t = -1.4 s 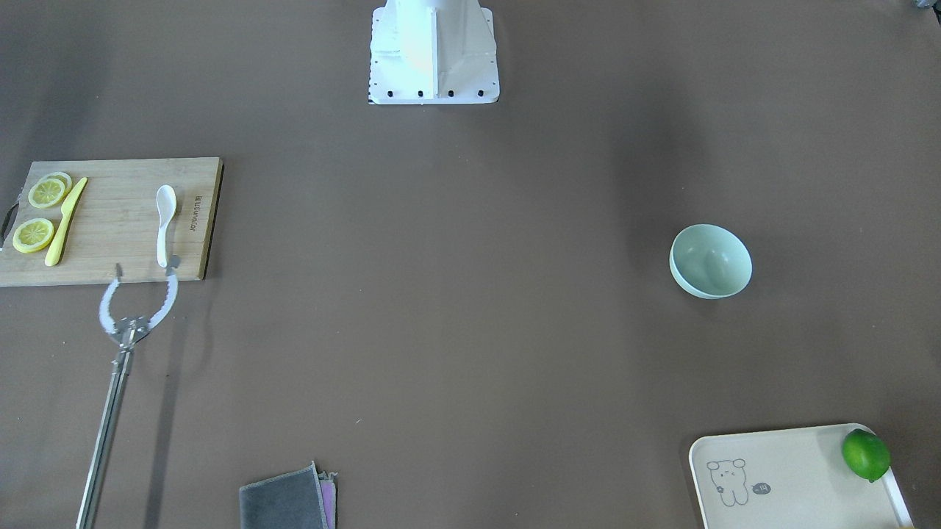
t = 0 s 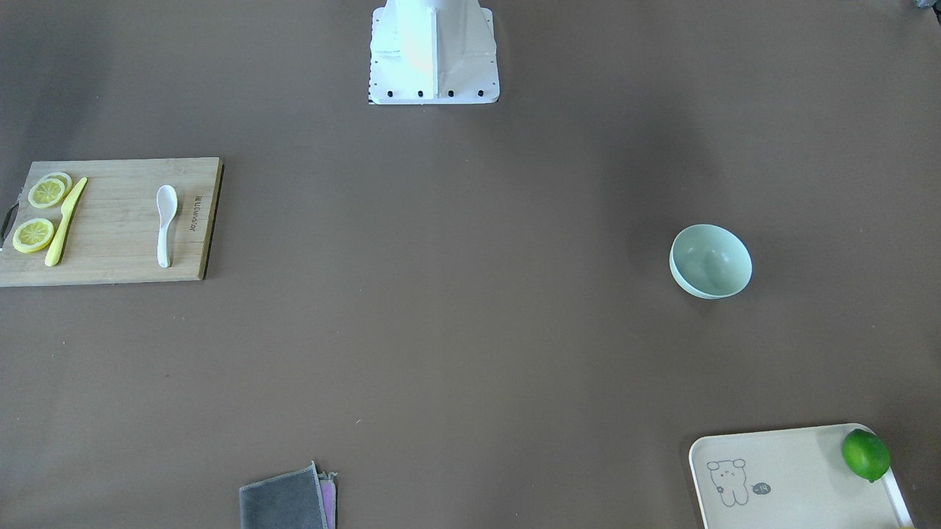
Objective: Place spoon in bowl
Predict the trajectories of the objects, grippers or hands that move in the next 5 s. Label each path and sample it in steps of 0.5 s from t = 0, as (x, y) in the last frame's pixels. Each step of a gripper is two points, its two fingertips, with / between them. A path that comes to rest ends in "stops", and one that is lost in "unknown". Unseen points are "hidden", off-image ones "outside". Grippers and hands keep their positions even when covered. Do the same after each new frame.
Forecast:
pale green bowl: (710, 262) (710, 262) (710, 262) (710, 262) (702, 262) (662, 266) (621, 269) (570, 269) (482, 252) (467, 252) (466, 254)
robot's left gripper: outside outside outside/(905, 226) (843, 269)/(793, 253) (775, 272)/(729, 258) (745, 272)/(721, 265) (706, 281)/(704, 280) (600, 281)/(598, 280) (511, 260)/(509, 260) (505, 262)/(499, 261) (627, 262)/(575, 252)
robot's right gripper: outside outside outside (23, 232)/outside (34, 232)/outside (34, 229)/outside (33, 229)/outside (33, 229)/outside (33, 229)/outside (37, 229)/outside (58, 226)/(0, 232)

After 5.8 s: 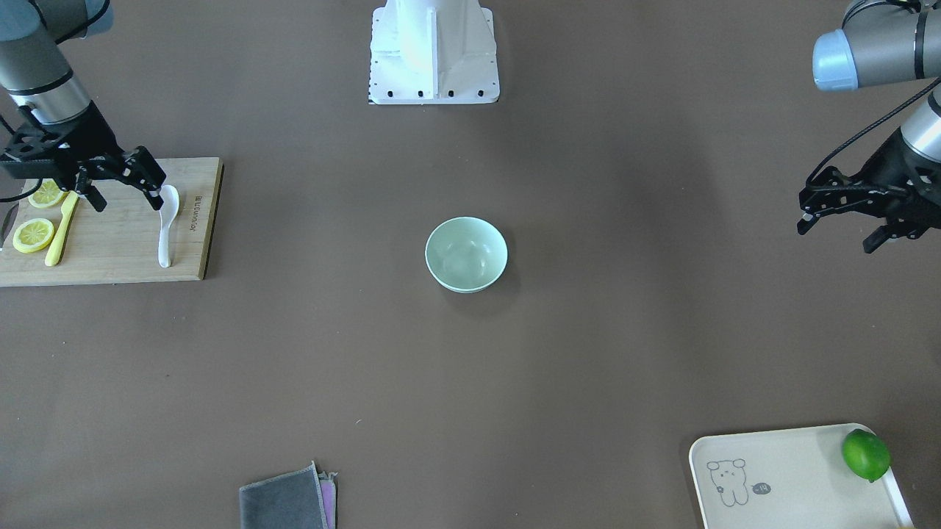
white ceramic spoon: (166, 222) (166, 222) (166, 222) (165, 222) (159, 223) (161, 221) (165, 218) (272, 226) (379, 234) (440, 245) (445, 253)
robot's right gripper: (183, 206)/(131, 209) (199, 220)/(150, 227) (186, 235)/(141, 241) (186, 244)/(152, 249) (170, 244)/(157, 245) (168, 244)/(157, 245) (181, 236)/(171, 237) (269, 229)/(260, 229) (379, 237)/(371, 234) (435, 260)/(428, 255) (441, 263)/(422, 252)

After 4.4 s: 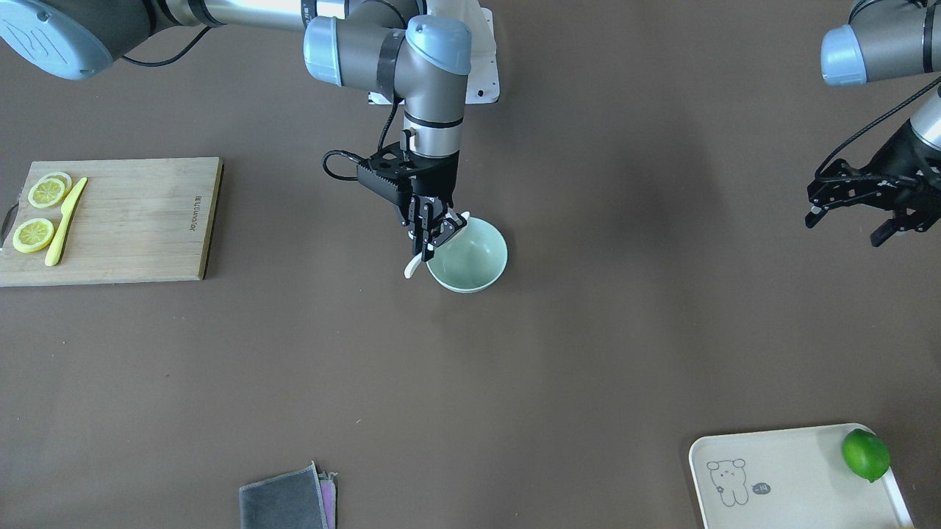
white ceramic spoon: (438, 242) (444, 251) (449, 259) stops
robot's left gripper: (870, 242)/(809, 225) (870, 243)/(809, 226) (870, 243)/(809, 226) (874, 240)/(814, 222) outside/(919, 210) outside outside outside outside stops
robot's right gripper: (427, 258)/(419, 253) (438, 261)/(429, 256) (420, 252)/(374, 236) (273, 227)/(209, 223) (40, 194)/outside outside outside outside outside outside outside

